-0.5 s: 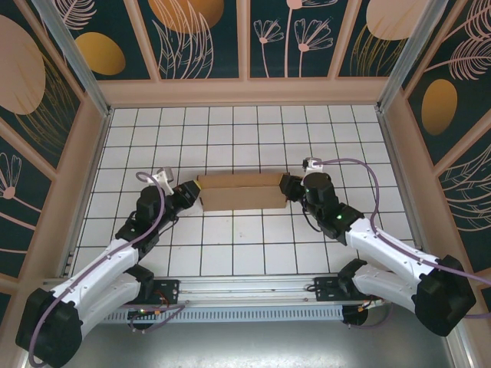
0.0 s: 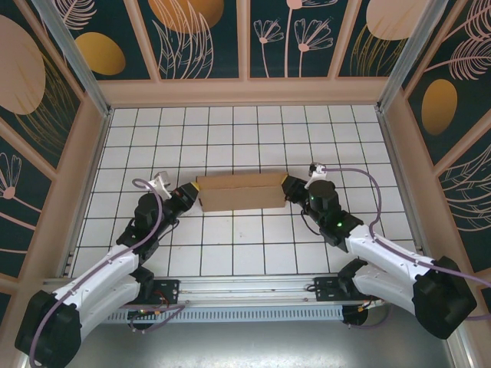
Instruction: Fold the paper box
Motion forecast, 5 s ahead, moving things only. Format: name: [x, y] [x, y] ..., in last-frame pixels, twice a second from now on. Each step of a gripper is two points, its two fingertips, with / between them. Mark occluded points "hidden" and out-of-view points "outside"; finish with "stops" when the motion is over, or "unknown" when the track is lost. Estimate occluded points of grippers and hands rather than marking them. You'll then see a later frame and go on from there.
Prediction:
brown cardboard box: [242, 192] [243, 191] [244, 191] [245, 191] [245, 189] [243, 155] [245, 163] [246, 172] [247, 172] [248, 165] [247, 161]
robot's left gripper: [194, 187]/[196, 186] [185, 192]/[192, 188] [180, 178]/[188, 175] [191, 180]/[201, 176] [200, 181]/[205, 178] [197, 154]/[201, 152] [201, 165]/[205, 165] [200, 178]/[210, 177] [202, 172]/[211, 169] [207, 160]/[211, 159] [207, 159]/[211, 157]
robot's right gripper: [286, 179]/[288, 180] [285, 180]/[291, 182] [288, 176]/[299, 177] [284, 177]/[295, 179] [285, 178]/[292, 180] [283, 141]/[289, 142] [285, 163]/[289, 163] [282, 182]/[294, 182] [281, 173]/[289, 175] [282, 162]/[286, 164] [281, 160]/[286, 162]

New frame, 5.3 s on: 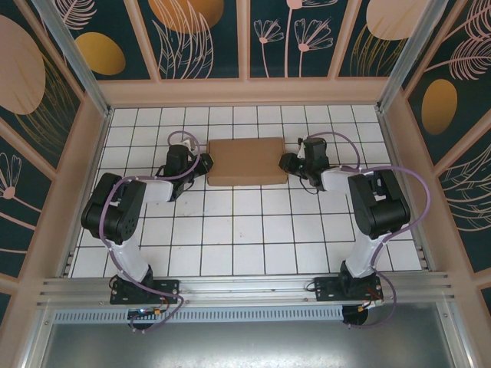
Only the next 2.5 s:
robot's left gripper: [207, 160]/[210, 159] [195, 156]/[215, 149] [145, 150]/[174, 147] [126, 175]/[154, 167] [130, 170]/[157, 165] [130, 170]/[157, 165]
robot's right gripper: [281, 162]/[286, 163] [277, 158]/[295, 164] [307, 145]/[335, 145] [335, 172]/[362, 177] [332, 162]/[358, 165] [331, 162]/[357, 165]

